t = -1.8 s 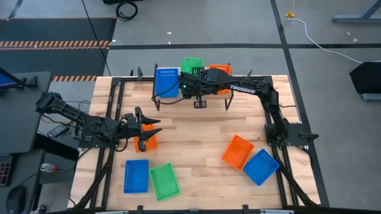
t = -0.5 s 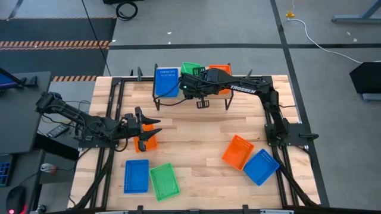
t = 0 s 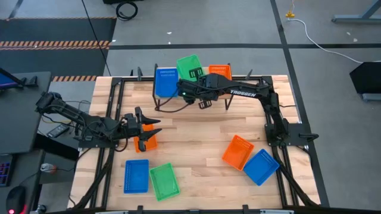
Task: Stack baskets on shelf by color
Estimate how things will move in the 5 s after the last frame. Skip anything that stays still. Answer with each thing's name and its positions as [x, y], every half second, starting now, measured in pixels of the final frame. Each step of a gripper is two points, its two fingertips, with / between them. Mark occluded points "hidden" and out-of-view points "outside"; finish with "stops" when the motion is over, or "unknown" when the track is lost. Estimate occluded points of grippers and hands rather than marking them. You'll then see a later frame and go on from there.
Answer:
green basket: [191, 70] [193, 74] [192, 77] [190, 76] [191, 74] [193, 75] [195, 76] [194, 80] stops
robot's right gripper: [197, 86]/[197, 86] [199, 89]/[199, 87] [200, 90]/[199, 87] [199, 90]/[198, 86] [197, 88]/[197, 88] [199, 87]/[199, 86] [202, 90]/[202, 89] [197, 93]/[196, 88] [201, 97]/[200, 91] [196, 97]/[196, 95] [191, 97]/[191, 96]

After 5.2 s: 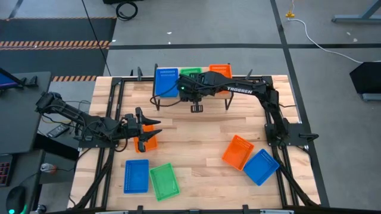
robot's right gripper: [191, 97]/[191, 95] [189, 95]/[190, 93] [189, 96]/[190, 94] [190, 97]/[191, 93] [199, 95]/[200, 89] [207, 87]/[208, 81] [207, 86]/[209, 81] [223, 91]/[224, 86] [219, 95]/[220, 90] [215, 97]/[216, 95] [215, 97]/[215, 95]

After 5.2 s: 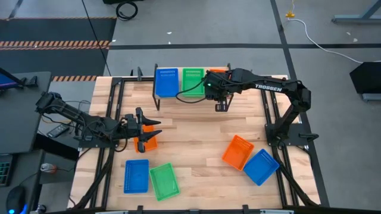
orange basket: [238, 152] [238, 152] [238, 152] [238, 152] [238, 152] [238, 152] [238, 152] [238, 152] [238, 152] [237, 150] [235, 140]
robot's left gripper: [161, 123]/[162, 130] [161, 123]/[162, 130] [161, 123]/[162, 130] [161, 123]/[162, 130] [161, 123]/[162, 130] [161, 123]/[162, 130] [161, 123]/[162, 130] [161, 125]/[161, 132] [161, 126]/[162, 134] [163, 130]/[164, 137] [164, 130]/[164, 137]
robot's right gripper: [215, 97]/[215, 95] [215, 95]/[215, 94] [215, 95]/[215, 93] [215, 94]/[215, 93] [214, 95]/[214, 94] [213, 95]/[213, 93] [218, 111]/[219, 106] [227, 146]/[230, 140] [234, 166]/[236, 161] [230, 166]/[233, 161] [229, 162]/[230, 160]

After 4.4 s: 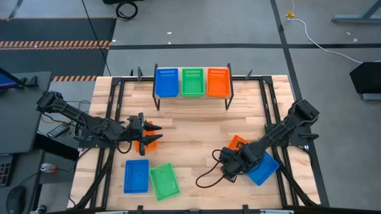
orange basket: [238, 152] [236, 142] [234, 131] [222, 104] [218, 77] [219, 76] [219, 78] stops
robot's left gripper: [162, 129]/[163, 136] [164, 130]/[164, 137] [164, 130]/[164, 137] [164, 130]/[164, 137] [164, 131]/[164, 138] [164, 128]/[165, 135] [164, 127]/[165, 134] [164, 127]/[165, 134] [165, 133]/[164, 140] [167, 143]/[167, 150] [162, 151]/[163, 158]
robot's right gripper: [229, 167]/[232, 162] [230, 163]/[231, 159] [230, 149]/[230, 149] [216, 119]/[216, 119] [217, 94]/[217, 94] [215, 91]/[215, 91] [214, 91]/[214, 89] [215, 91]/[216, 87] [217, 105]/[218, 100] [210, 141]/[210, 136] [203, 154]/[202, 149]

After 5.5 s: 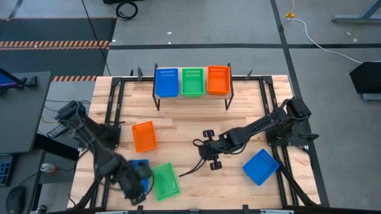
blue basket: [136, 176] [136, 176] [136, 176] [136, 176] [136, 176] [136, 173] [140, 161] [149, 134] [154, 106] [162, 80] [163, 71]
robot's left gripper: [140, 185]/[142, 192] [133, 194]/[136, 204] [133, 193]/[137, 204] [133, 189]/[136, 200] [136, 186]/[138, 196] [138, 189]/[139, 190] [141, 181]/[141, 181] [155, 150]/[155, 150] [157, 123]/[157, 123] [165, 97]/[165, 97] [164, 87]/[164, 87]

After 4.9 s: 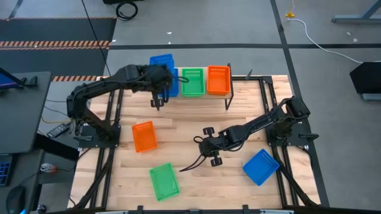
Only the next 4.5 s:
blue basket: [163, 70] [167, 74] [166, 76] [167, 80] stops
robot's left gripper: [164, 87]/[164, 87] [167, 90]/[167, 90] [167, 89]/[167, 90] [167, 88]/[167, 92] [166, 88]/[166, 92] [155, 125]/[156, 129] [158, 150]/[159, 154] [164, 173]/[166, 177] [171, 195]/[172, 198] [168, 196]/[169, 204]
robot's right gripper: [204, 152]/[203, 147] [204, 150]/[203, 146] [205, 150]/[204, 145] [205, 150]/[204, 145] [205, 150]/[204, 145] [206, 151]/[205, 146] [206, 151]/[205, 146] [209, 148]/[208, 143] [211, 146]/[210, 142] [215, 141]/[215, 136]

